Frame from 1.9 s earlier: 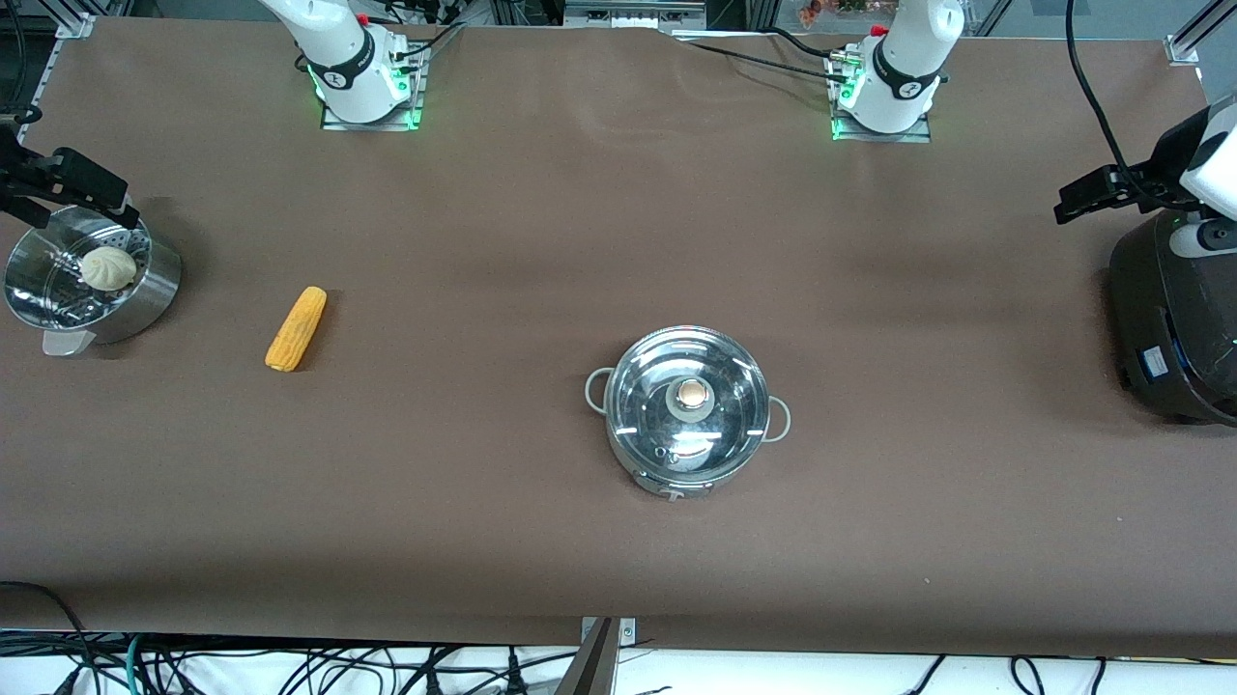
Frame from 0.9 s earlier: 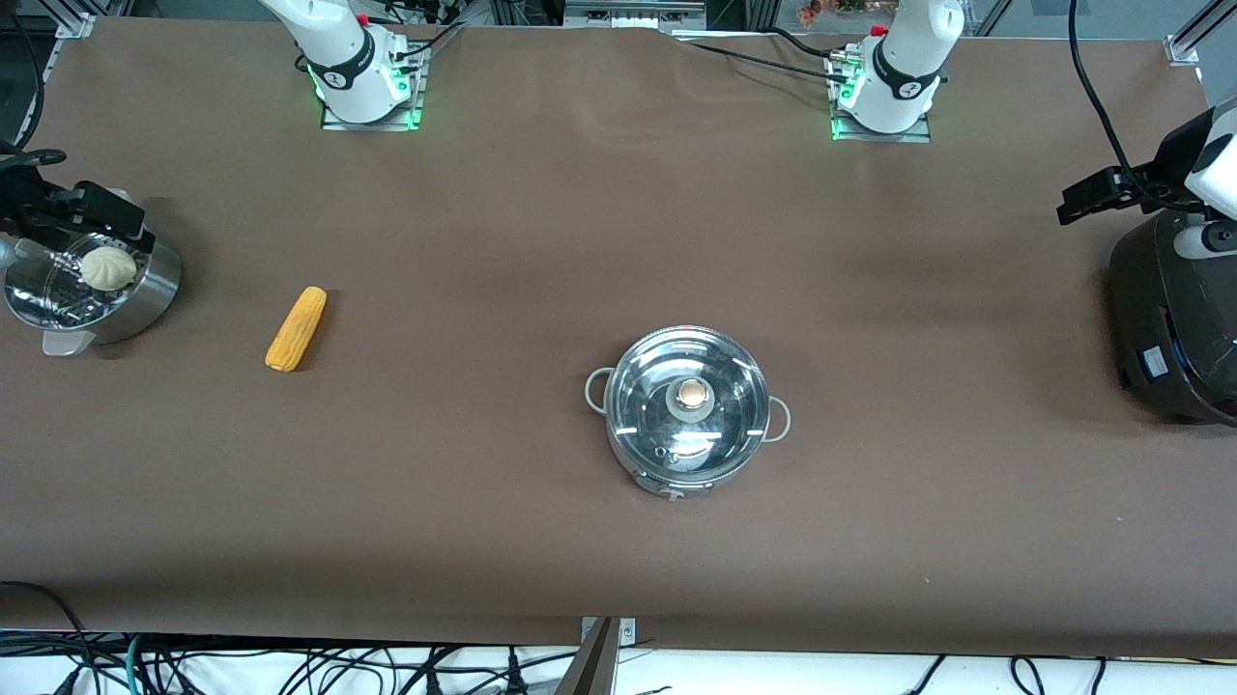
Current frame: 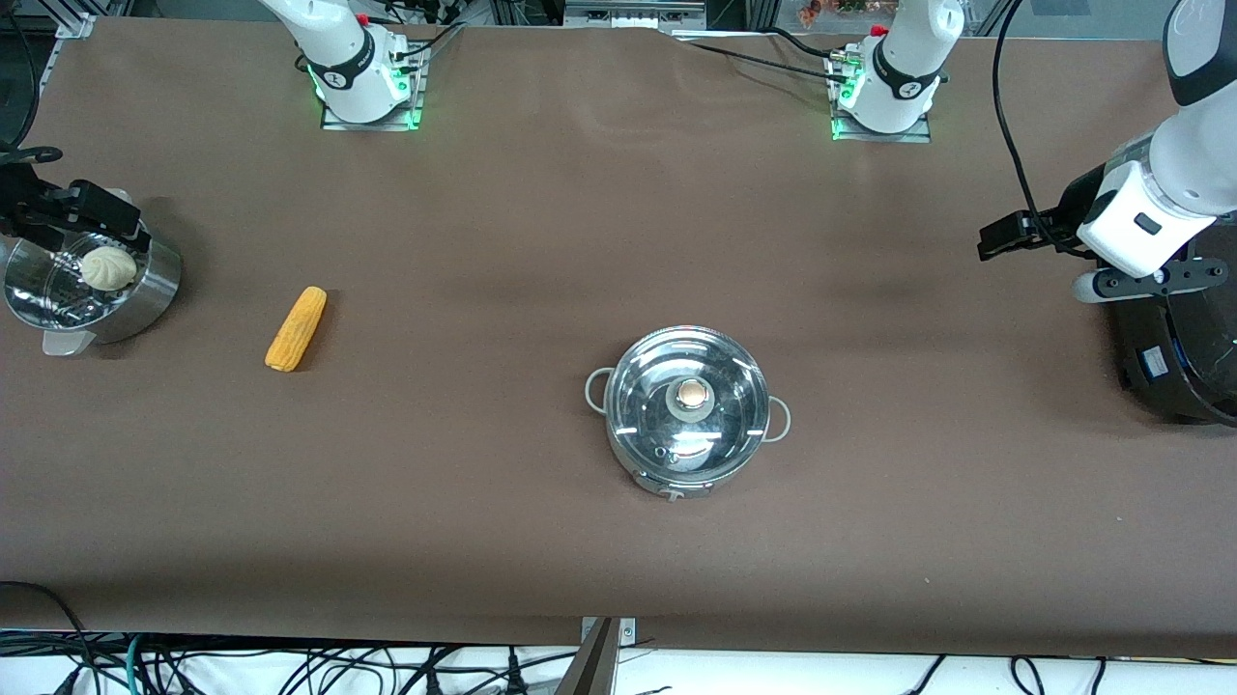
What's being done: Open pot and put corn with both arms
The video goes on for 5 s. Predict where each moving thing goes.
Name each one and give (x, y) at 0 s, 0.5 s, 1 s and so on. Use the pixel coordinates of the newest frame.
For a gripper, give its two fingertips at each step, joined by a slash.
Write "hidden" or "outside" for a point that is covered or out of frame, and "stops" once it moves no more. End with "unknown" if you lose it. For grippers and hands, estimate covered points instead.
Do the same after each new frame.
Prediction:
glass pot lid with knob: (686, 402) (686, 402) (686, 402) (686, 402) (686, 402) (686, 402) (686, 402) (686, 402) (689, 401) (711, 392) (767, 390)
robot's left gripper: (982, 252)/(1052, 244) (919, 262)/(989, 254) (792, 301)/(856, 298) (707, 337)/(767, 333) (682, 382)/(739, 378) (660, 393)/(714, 388) (666, 399)/(719, 394) (672, 399)/(711, 395) (673, 398)/(704, 395) (686, 389)/(718, 385) (749, 380)/(783, 378)
robot's right gripper: (63, 244)/(143, 246) (62, 244)/(142, 246) (61, 244)/(141, 246) (76, 271)/(143, 277) (120, 317)/(180, 324) (225, 389)/(277, 394) (247, 372)/(298, 376) (248, 344)/(298, 348) (255, 331)/(303, 334) (260, 328)/(307, 332) (279, 332)/(300, 334)

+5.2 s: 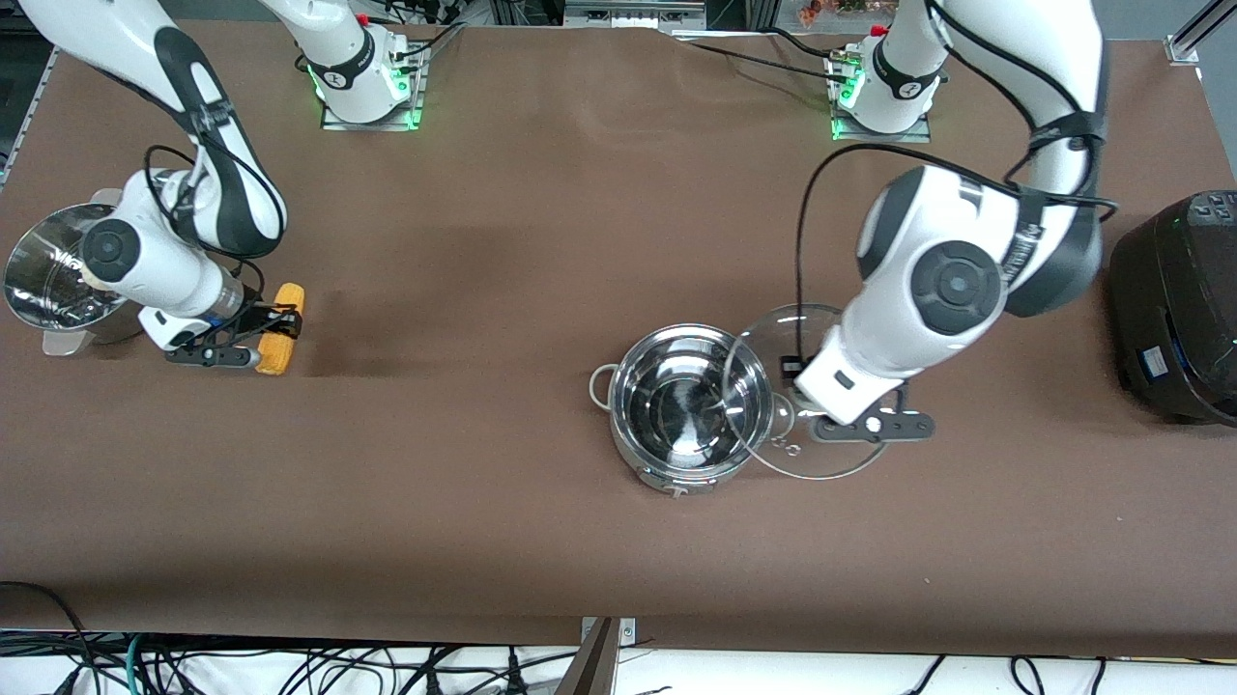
yellow corn cob: (280, 330) (286, 288) (465, 266) (624, 294) (655, 362) (682, 361) (688, 361) (690, 361) (693, 364) (684, 379) (683, 383)
glass pot lid with knob: (808, 392) (903, 381) (954, 373) (946, 375) (938, 376) stops
robot's left gripper: (800, 385)/(835, 384) (901, 369)/(933, 374) (951, 365)/(981, 372) (940, 365)/(968, 371) (933, 367)/(961, 373) (926, 365)/(972, 375) (932, 364)/(985, 375) (958, 351)/(1015, 362) (986, 330)/(1047, 341) (1049, 295)/(1120, 305) (1071, 243)/(1144, 247)
robot's right gripper: (273, 333)/(291, 334) (272, 294)/(294, 296) (460, 271)/(483, 273) (617, 302)/(639, 303) (648, 371)/(668, 371) (673, 374)/(693, 373) (678, 371)/(698, 368) (680, 370)/(700, 367) (685, 374)/(705, 371) (673, 393)/(693, 390) (674, 396)/(694, 392)

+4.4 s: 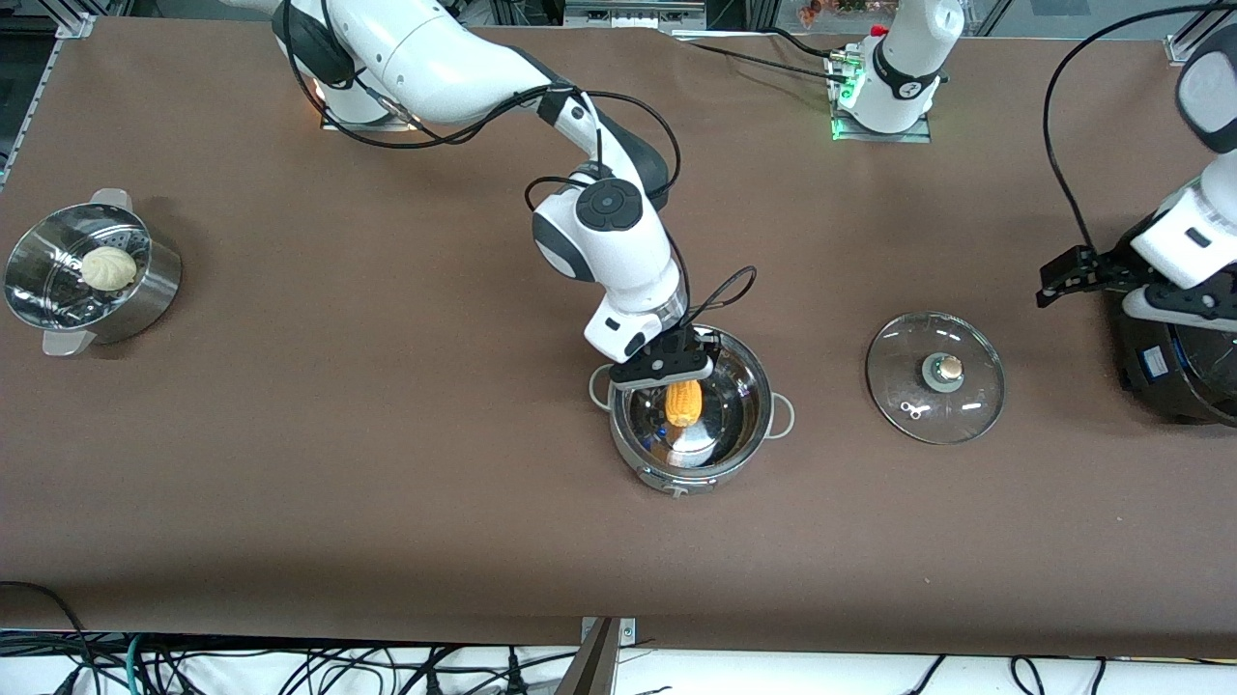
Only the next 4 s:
yellow corn cob: (684, 378) (683, 382) (683, 386) (689, 391) (700, 396) (712, 402) stops
robot's left gripper: (1040, 303)/(1108, 312) (1065, 253)/(1137, 259) (1052, 236)/(1125, 239) (1049, 235)/(1122, 235) (1047, 227)/(1121, 222) stops
robot's right gripper: (676, 387)/(696, 384) (675, 395)/(694, 392) (672, 397)/(692, 393) (656, 399)/(709, 389) (640, 391)/(698, 382) (529, 383)/(596, 377) (347, 374)/(420, 374) (202, 363)/(276, 369) (125, 344)/(192, 357)

